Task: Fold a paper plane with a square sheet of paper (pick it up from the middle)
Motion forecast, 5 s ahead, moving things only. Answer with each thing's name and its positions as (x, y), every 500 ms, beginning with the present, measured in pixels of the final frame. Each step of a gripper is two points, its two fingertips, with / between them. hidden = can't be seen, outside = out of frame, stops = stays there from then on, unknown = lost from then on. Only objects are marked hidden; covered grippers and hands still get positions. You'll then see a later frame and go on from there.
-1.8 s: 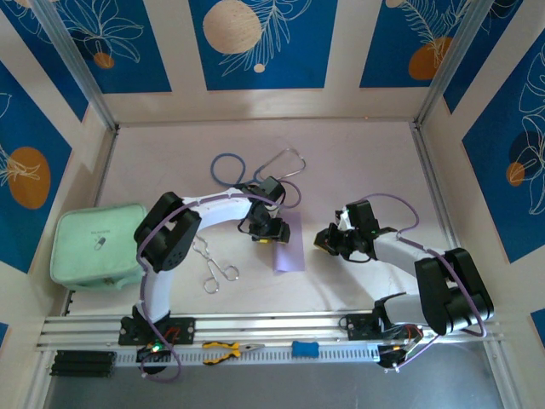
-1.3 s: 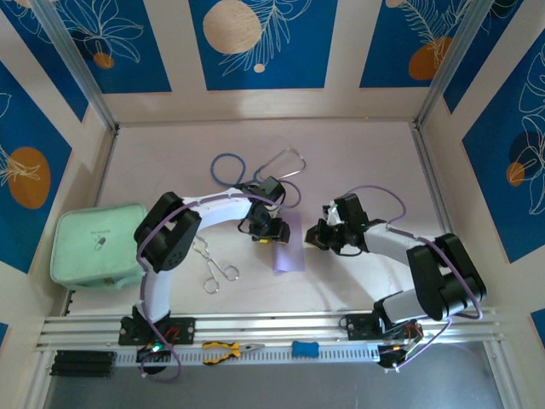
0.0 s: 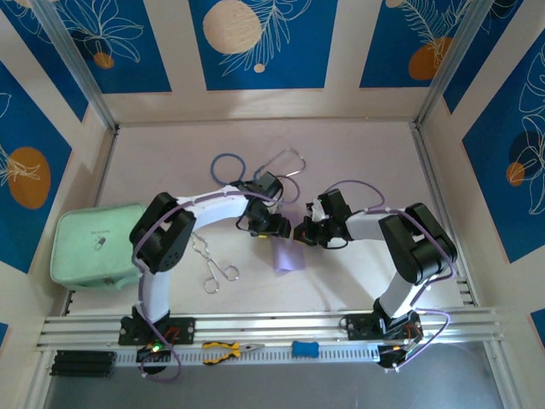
robot's left gripper: (268, 236)/(284, 237) (283, 227)/(284, 227) (286, 234)/(286, 234) (279, 242)/(279, 242) (275, 238)/(276, 238) (280, 245)/(280, 245) (272, 253)/(272, 253) (281, 253)/(281, 253) (273, 264)/(273, 264) (280, 260)/(281, 260) (274, 273)/(275, 273)

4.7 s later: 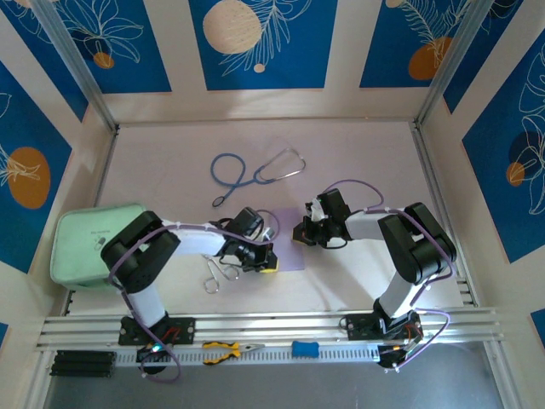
robot's left gripper: (276, 270)/(277, 270) (271, 276)/(272, 276) (282, 240)/(283, 240) (277, 251)/(277, 251) (279, 235)/(279, 235) (276, 235)/(276, 235) (277, 224)/(278, 224) (275, 224)/(275, 224) (272, 220)/(273, 219) (272, 216)/(273, 216) (270, 209)/(270, 209)

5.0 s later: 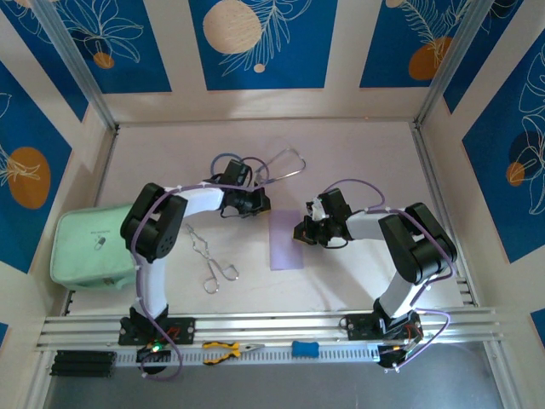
robot's left gripper: (269, 209)/(270, 209) (276, 209)/(277, 209) (275, 215)/(276, 214) (271, 211)/(272, 211) (261, 205)/(262, 205) (279, 222)/(281, 221) (276, 242)/(278, 242) (280, 245)/(282, 245) (276, 262)/(278, 262) (269, 267)/(270, 267) (277, 265)/(280, 265)

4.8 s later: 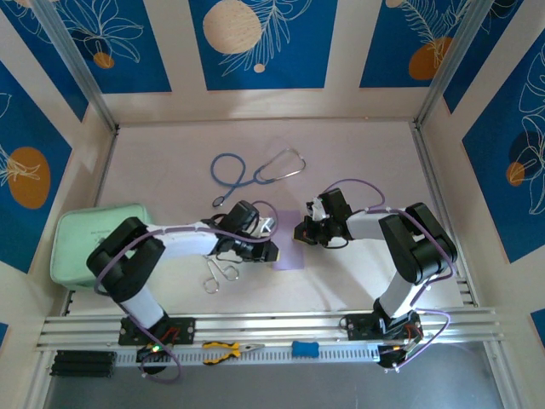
robot's left gripper: (276, 259)/(278, 259) (272, 272)/(274, 272) (274, 251)/(276, 251) (279, 222)/(282, 222) (279, 215)/(282, 214) (282, 217)/(285, 216) (280, 224)/(283, 223) (280, 224)/(283, 223) (281, 224)/(284, 223) (280, 222)/(285, 221) (275, 213)/(282, 212)
robot's right gripper: (295, 238)/(295, 238) (295, 238)/(296, 238) (296, 239)/(296, 239) (304, 236)/(309, 239) (305, 251)/(311, 255) (303, 251)/(309, 256) (301, 253)/(310, 260) (293, 250)/(301, 256) (293, 241)/(299, 247) (296, 244)/(298, 246) (299, 243)/(301, 244)

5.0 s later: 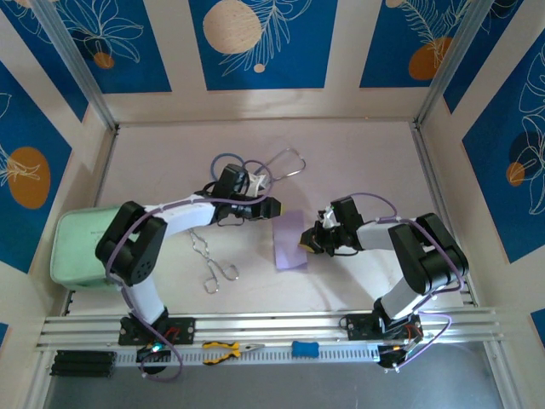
robot's left gripper: (275, 213)/(282, 212) (268, 217)/(276, 216) (285, 244)/(297, 254) (293, 249)/(305, 269) (292, 247)/(301, 263) (298, 255)/(298, 256) (295, 248)/(296, 248) stops
robot's right gripper: (299, 243)/(301, 244) (297, 235)/(299, 237) (297, 234)/(299, 235) (298, 234)/(299, 235) (298, 234)/(300, 236) (302, 231)/(307, 236) (314, 238)/(318, 242) (306, 249)/(307, 249) (302, 249)/(302, 250) (301, 249)/(301, 249) (303, 252)/(304, 253)

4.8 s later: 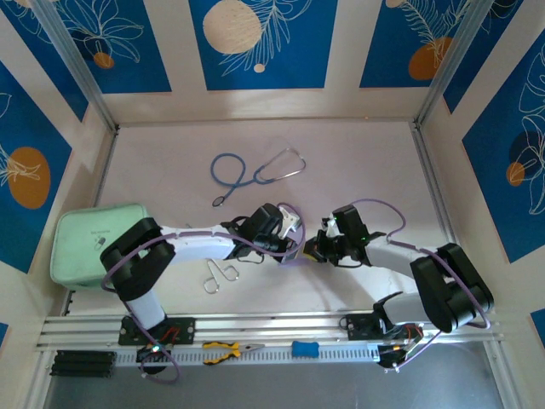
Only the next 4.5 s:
robot's left gripper: (296, 250)/(297, 251) (296, 250)/(297, 250) (291, 246)/(292, 246) (287, 245)/(287, 246) (283, 243)/(283, 244) (283, 247)/(284, 247) (284, 247)/(284, 248) (283, 245)/(284, 246) stops

